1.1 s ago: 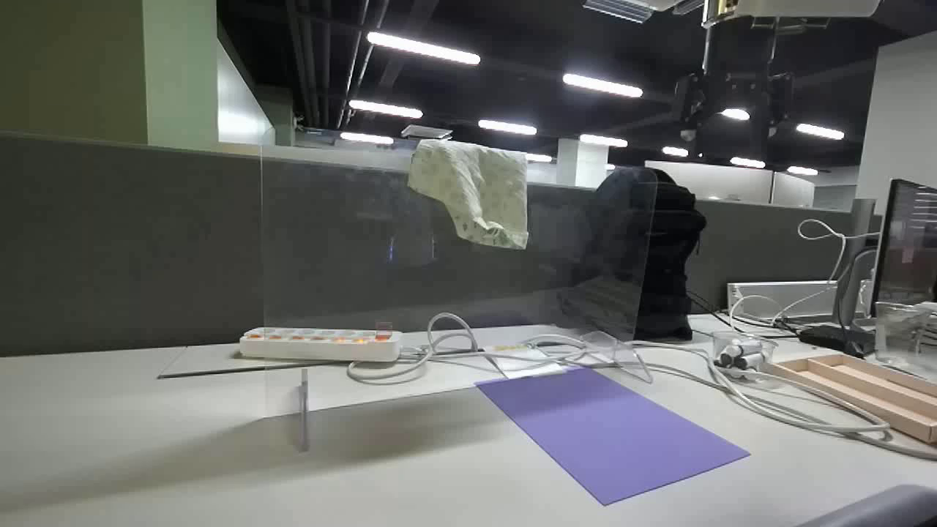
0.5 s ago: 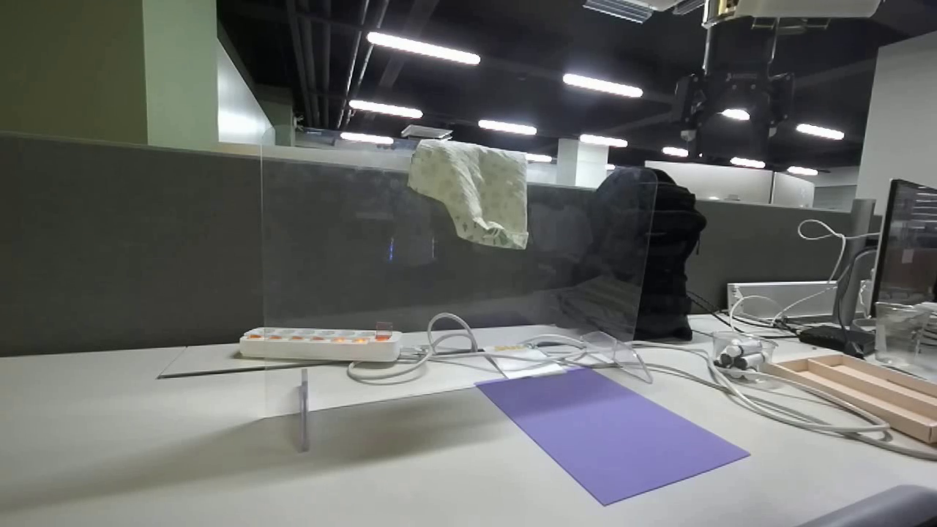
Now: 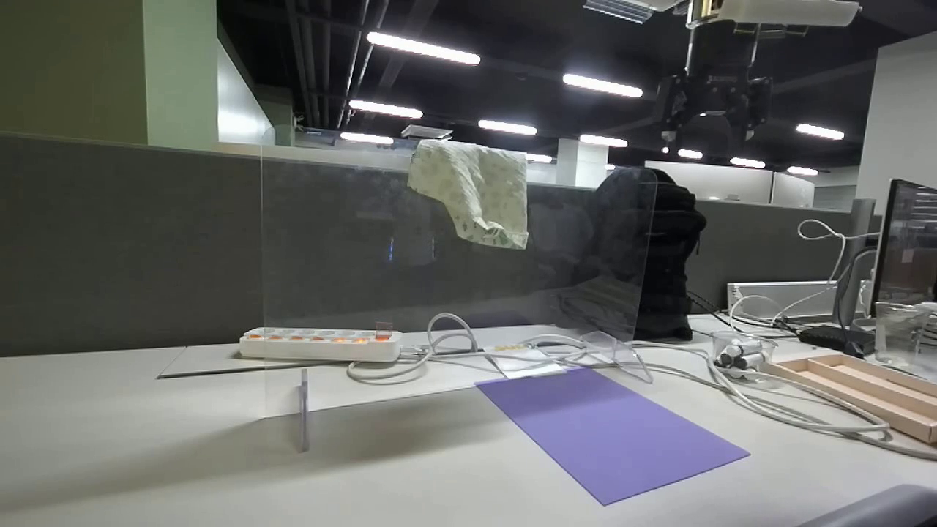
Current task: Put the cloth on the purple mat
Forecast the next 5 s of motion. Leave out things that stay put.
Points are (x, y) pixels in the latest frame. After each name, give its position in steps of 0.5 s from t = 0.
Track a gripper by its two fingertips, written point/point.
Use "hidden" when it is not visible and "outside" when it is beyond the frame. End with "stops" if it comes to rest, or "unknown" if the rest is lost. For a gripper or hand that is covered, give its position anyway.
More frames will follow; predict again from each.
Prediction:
pale patterned cloth: (476, 189) (476, 189) (476, 189) (476, 189) (475, 189) (474, 189) (485, 194) (521, 207) (555, 252) (581, 323) (567, 374)
black robot gripper: (665, 152)/(742, 158) (567, 162)/(623, 166) (551, 163)/(605, 171) (515, 177)/(568, 190) (494, 195)/(533, 207) (495, 207)/(511, 215) (514, 221)/(519, 226) (567, 224)/(571, 229) (602, 238)/(606, 242) (611, 267)/(616, 272) (591, 312)/(587, 316)

